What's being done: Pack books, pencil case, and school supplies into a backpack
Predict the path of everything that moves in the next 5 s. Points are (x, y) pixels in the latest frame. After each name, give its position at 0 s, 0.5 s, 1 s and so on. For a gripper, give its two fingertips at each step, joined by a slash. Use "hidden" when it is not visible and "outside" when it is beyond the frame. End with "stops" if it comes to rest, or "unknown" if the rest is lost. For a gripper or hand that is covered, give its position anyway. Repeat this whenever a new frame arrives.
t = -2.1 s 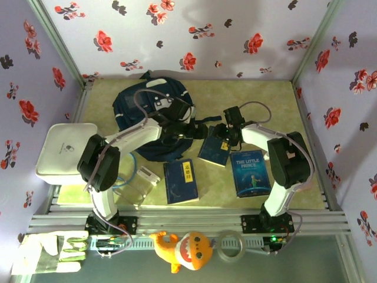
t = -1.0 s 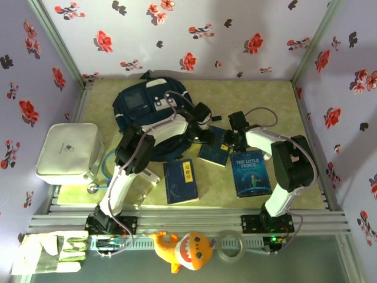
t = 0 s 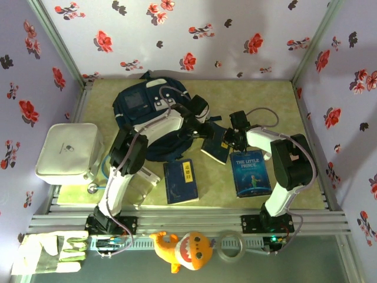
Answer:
dark blue book with yellow label: (217, 143) (219, 142) (219, 140) (209, 127) (184, 106) (184, 91) (187, 87) (195, 95) (211, 102) (225, 106) (225, 108)
left gripper: (214, 133)/(207, 138) (214, 131)/(209, 137) (214, 132)/(211, 136) (203, 123)/(202, 126) (179, 106)/(178, 108) (178, 96)/(177, 99) (181, 92)/(180, 95) (177, 99)/(176, 104) (177, 110)/(174, 116) (178, 122)/(176, 125) (178, 127)/(176, 129)
right gripper: (223, 141)/(226, 143) (223, 140)/(226, 143) (224, 138)/(226, 142) (220, 132)/(224, 137) (211, 119)/(220, 131) (193, 106)/(196, 120) (187, 96)/(188, 107) (196, 104)/(197, 110) (210, 112)/(211, 114) (221, 116)/(223, 119) (221, 118)/(223, 120)

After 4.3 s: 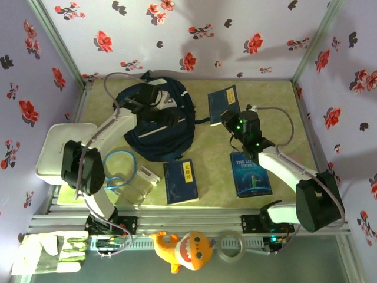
navy backpack: (155, 117) (154, 117) (154, 116) (154, 116) (157, 116) (160, 115) (162, 115) (163, 114) (164, 114) (164, 113) (158, 115)
dark blue book with yellow label: (224, 106) (225, 108) (225, 110) (225, 112) (221, 115) (200, 119) (182, 112) hidden hidden hidden hidden
left gripper: (178, 120)/(176, 124) (178, 125)/(176, 128) (178, 130)/(175, 132) (176, 132)/(174, 133) (172, 121)/(169, 121) (173, 112)/(171, 113) (173, 109)/(171, 110) (171, 105)/(169, 107) (169, 101)/(167, 103) (166, 100)/(164, 102) (167, 107)/(165, 110)
right gripper: (221, 116)/(223, 118) (221, 117)/(223, 120) (221, 119)/(223, 121) (221, 121)/(223, 123) (218, 125)/(220, 127) (201, 127)/(203, 130) (181, 117)/(182, 120) (174, 112)/(176, 116) (169, 108)/(171, 114) (170, 110)/(173, 119) (182, 128)/(184, 135)

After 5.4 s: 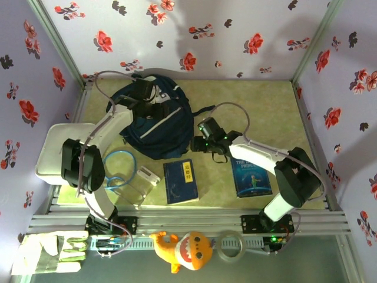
worn navy book with yellow label: (181, 181) (181, 181) (191, 177) (206, 168) (210, 164) (212, 163) (214, 161) (214, 160) (215, 160) (215, 159) (216, 156)
left gripper: (168, 112)/(166, 117) (164, 109)/(162, 114) (163, 108)/(161, 112) (170, 110)/(168, 114) (184, 117)/(180, 122) (195, 128)/(188, 133) (205, 138)/(196, 144) (208, 145)/(199, 150) (209, 147)/(200, 152) (211, 146)/(202, 151) (211, 142)/(205, 147)
right gripper: (191, 143)/(193, 148) (184, 163)/(187, 165) (191, 165)/(193, 167) (205, 155)/(208, 156) (210, 150)/(213, 152) (214, 150)/(217, 152) (219, 150)/(222, 152) (220, 152)/(223, 154) (220, 152)/(223, 154) (221, 151)/(224, 153) (221, 149)/(224, 151)

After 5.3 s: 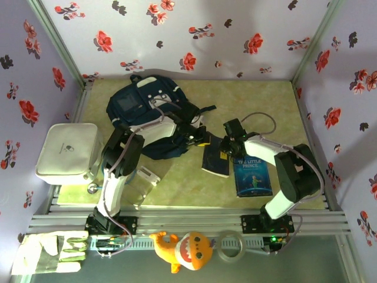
worn navy book with yellow label: (217, 155) (192, 127) (174, 104) (174, 96) (175, 93) (180, 99) (199, 106) (213, 115) (213, 117) stops
left gripper: (210, 140)/(207, 144) (183, 117)/(181, 120) (164, 98)/(163, 101) (162, 92)/(161, 95) (163, 90)/(162, 93) (163, 94)/(159, 104) (171, 111)/(167, 118) (180, 131)/(175, 134) (178, 135)/(174, 137) (176, 133)/(173, 134) (173, 125)/(170, 125)
right gripper: (221, 147)/(224, 150) (210, 131)/(216, 138) (198, 115)/(204, 128) (187, 107)/(189, 120) (185, 101)/(187, 113) (189, 105)/(190, 109) (207, 111)/(208, 113) (217, 120)/(218, 122) (217, 122)/(219, 124) stops

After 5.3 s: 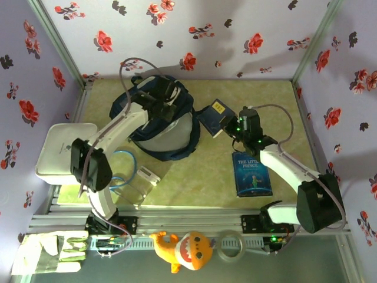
navy backpack: (157, 117) (163, 119) (166, 120) (167, 120) (166, 121) (166, 121) (164, 121) (161, 122) stops
worn navy book with yellow label: (216, 118) (202, 119) (186, 116) hidden hidden hidden hidden hidden hidden hidden hidden
The Little Prince book: (252, 173) (252, 173) (252, 173) (252, 173) (252, 173) (252, 173) (252, 173) (252, 173) (245, 166) (234, 154) (229, 149)
left gripper: (171, 120)/(168, 120) (171, 114)/(169, 116) (173, 112)/(170, 114) (172, 110)/(170, 112) (171, 109)/(169, 111) (169, 107)/(167, 109) (170, 111)/(168, 114) (172, 118)/(170, 122) (180, 123)/(177, 128) (191, 127)/(187, 131) (207, 137)/(200, 141)
right gripper: (220, 123)/(221, 125) (209, 124)/(210, 126) (191, 122)/(192, 124) (182, 120)/(183, 124) (178, 118)/(180, 124) (175, 116)/(177, 125) (187, 124)/(190, 133) (210, 139)/(213, 144) (217, 141)/(220, 145) (214, 133)/(218, 138) (220, 133)/(223, 137)

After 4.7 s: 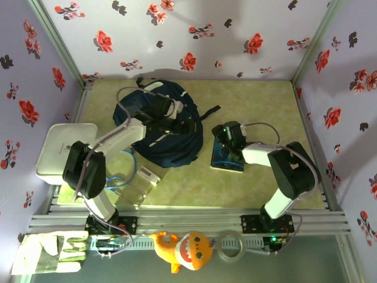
The Little Prince book: (229, 150) (229, 149) (229, 149) (229, 149) (229, 149) (230, 146) (231, 144) (232, 141) (210, 116) (187, 100) (184, 96)
left gripper: (196, 128)/(191, 132) (217, 137)/(208, 142) (223, 143)/(212, 148) (221, 145)/(212, 150) (222, 145)/(213, 150) (221, 139)/(215, 144) (224, 140)/(219, 144) (223, 139)/(220, 143) (202, 118)/(200, 122) (182, 108)/(180, 112) (178, 106)/(177, 109)
right gripper: (213, 130)/(217, 135) (228, 136)/(231, 140) (237, 149)/(239, 151) (237, 153)/(239, 156) (236, 153)/(238, 155) (236, 152)/(238, 154) (236, 151)/(238, 153) (232, 148)/(237, 153) (224, 133)/(230, 141) (199, 121)/(204, 133) (191, 114)/(194, 126)

